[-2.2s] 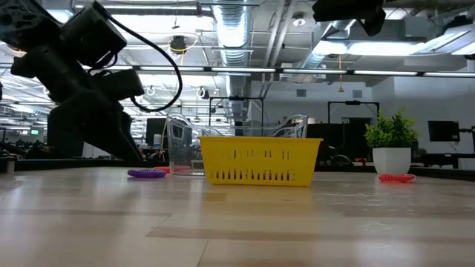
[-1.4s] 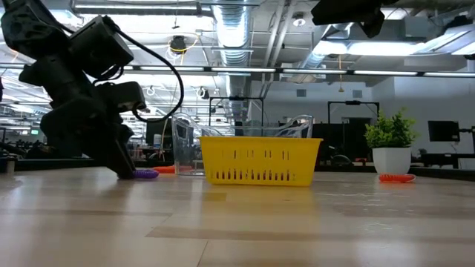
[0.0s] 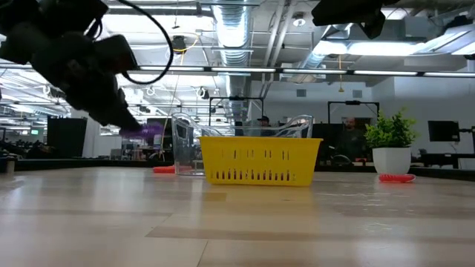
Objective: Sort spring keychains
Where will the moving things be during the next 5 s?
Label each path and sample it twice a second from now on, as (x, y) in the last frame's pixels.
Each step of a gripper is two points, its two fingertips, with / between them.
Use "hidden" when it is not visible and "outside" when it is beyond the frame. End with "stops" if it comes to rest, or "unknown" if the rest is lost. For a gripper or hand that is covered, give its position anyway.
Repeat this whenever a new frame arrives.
purple spring keychain: (141, 131) (166, 90) (201, 59) (221, 51) (226, 49) (228, 101) (229, 171) (229, 176) stops
robot's left gripper: (139, 128)/(138, 128) (167, 83)/(166, 81) (200, 52)/(200, 51) (220, 48)/(219, 46) (223, 43)/(223, 42) (227, 71)/(226, 69) (232, 86)/(231, 79) (231, 85)/(231, 77) (222, 14)/(220, 3) (179, 69)/(181, 63) (172, 75)/(174, 72)
robot's right gripper: (313, 17)/(314, 23) (313, 18)/(314, 24) (312, 19)/(313, 24) (320, 10)/(320, 17) (321, 8)/(322, 15) (325, 5)/(325, 12) (329, 16)/(330, 23) (356, 66)/(359, 70) (382, 95)/(386, 96) (390, 130)/(395, 130) (380, 140)/(386, 141)

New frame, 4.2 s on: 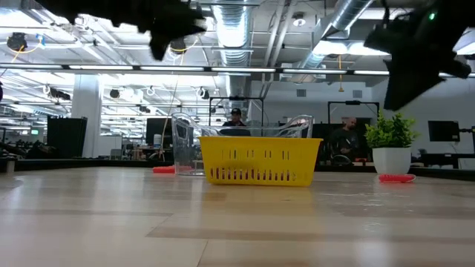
red spring keychain: (397, 178) (397, 178) (397, 178) (397, 178) (397, 178) (396, 178) (394, 179) (395, 179) (394, 177) (386, 156) (367, 125)
robot's left gripper: (206, 26)/(206, 17) (173, 80)/(175, 76) (171, 73)/(173, 70) (171, 77)/(173, 75) (170, 78)/(172, 76) (170, 79)/(172, 77) (170, 79)/(172, 76) stops
robot's right gripper: (386, 110)/(391, 110) (379, 134)/(384, 135) (380, 144)/(386, 145) (377, 157)/(385, 158) (375, 172)/(391, 172) (377, 179)/(394, 178) (378, 187)/(389, 186) (385, 185)/(385, 185) (379, 178)/(380, 178) (374, 157)/(374, 157) (364, 133)/(365, 133)

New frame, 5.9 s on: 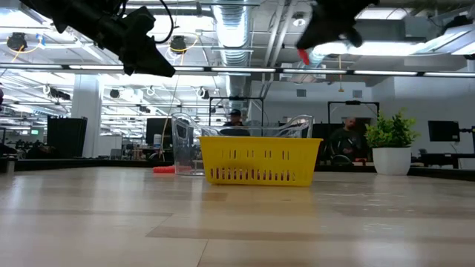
red spring keychain: (304, 56) (255, 96) hidden hidden hidden hidden hidden hidden hidden hidden hidden
red spring keychain: (167, 170) (167, 170) (167, 170) (167, 170) (167, 170) (167, 170) (167, 170) (167, 169) (165, 167) (160, 167) (156, 170)
robot's left gripper: (173, 75)/(175, 72) (177, 93)/(179, 91) (179, 95)/(181, 92) (176, 99)/(178, 96) (160, 125)/(163, 123) (146, 159)/(149, 158) (154, 159)/(157, 158) (155, 170)/(159, 169) (146, 174)/(149, 174) (138, 171)/(141, 171) (138, 152)/(139, 152)
robot's right gripper: (298, 49)/(298, 50) (250, 86)/(251, 87) (246, 103)/(251, 107) (246, 87)/(252, 93) (259, 44)/(263, 51) (263, 40)/(267, 48) stops

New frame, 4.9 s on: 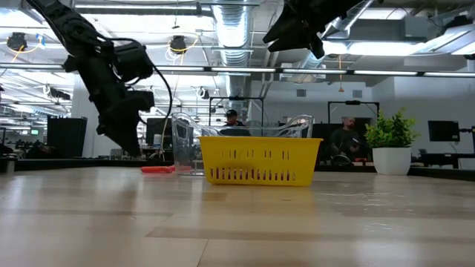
red spring keychain: (156, 170) (156, 170) (156, 170) (157, 170) (157, 168) (156, 167) (154, 167) (132, 171) stops
robot's left gripper: (136, 156)/(137, 155) (142, 151)/(143, 151) (145, 162)/(148, 161) (143, 172)/(147, 171) (141, 172)/(145, 172) (140, 173)/(144, 172) (139, 174)/(140, 174) (142, 152)/(142, 152) (145, 140)/(145, 140) (141, 142)/(143, 140) (120, 160)/(123, 157)

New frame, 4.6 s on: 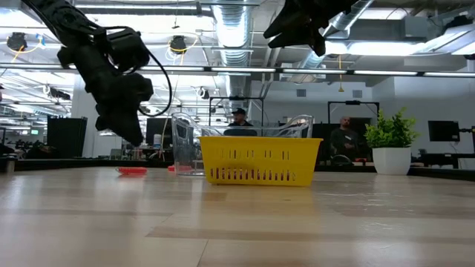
red spring keychain: (132, 171) (132, 171) (132, 171) (134, 171) (135, 170) (144, 145) (163, 99) (187, 80) (212, 82) (236, 84) (248, 85)
robot's left gripper: (139, 144)/(141, 141) (120, 163)/(123, 160) (127, 160)/(131, 157) (130, 179)/(134, 177) (132, 178)/(132, 178) (145, 148)/(145, 147) (166, 96)/(166, 95) (183, 80)/(183, 80) (216, 79)/(216, 79) (238, 82)/(238, 81) (251, 81)/(251, 80)
robot's right gripper: (265, 37)/(269, 45) (265, 38)/(269, 46) (265, 38)/(269, 46) (265, 39)/(269, 46) (266, 39)/(269, 47) (266, 39)/(269, 47) (266, 40)/(270, 48) (269, 45)/(273, 52) (278, 53)/(281, 59) (303, 61)/(306, 65) (311, 69)/(314, 72)

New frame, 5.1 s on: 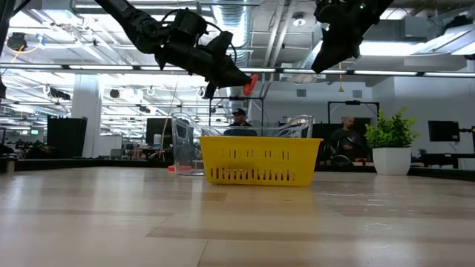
red spring keychain: (250, 85) (245, 92) (239, 99) (235, 105) hidden hidden hidden hidden hidden hidden hidden
robot's left gripper: (250, 82)/(251, 81) (246, 91)/(247, 91) (241, 96)/(241, 95) (237, 101)/(237, 99) (237, 101)/(237, 95) (206, 69)/(207, 68) (165, 109)/(168, 108) (168, 145)/(172, 142) (165, 156)/(170, 153) (169, 153)/(175, 151) (167, 164)/(173, 162)
robot's right gripper: (312, 70)/(315, 72) (313, 70)/(315, 72) (311, 79)/(314, 82) (309, 79)/(313, 82) (310, 77)/(313, 80) (312, 80)/(316, 82) (314, 78)/(317, 81) (316, 80)/(319, 83) stops

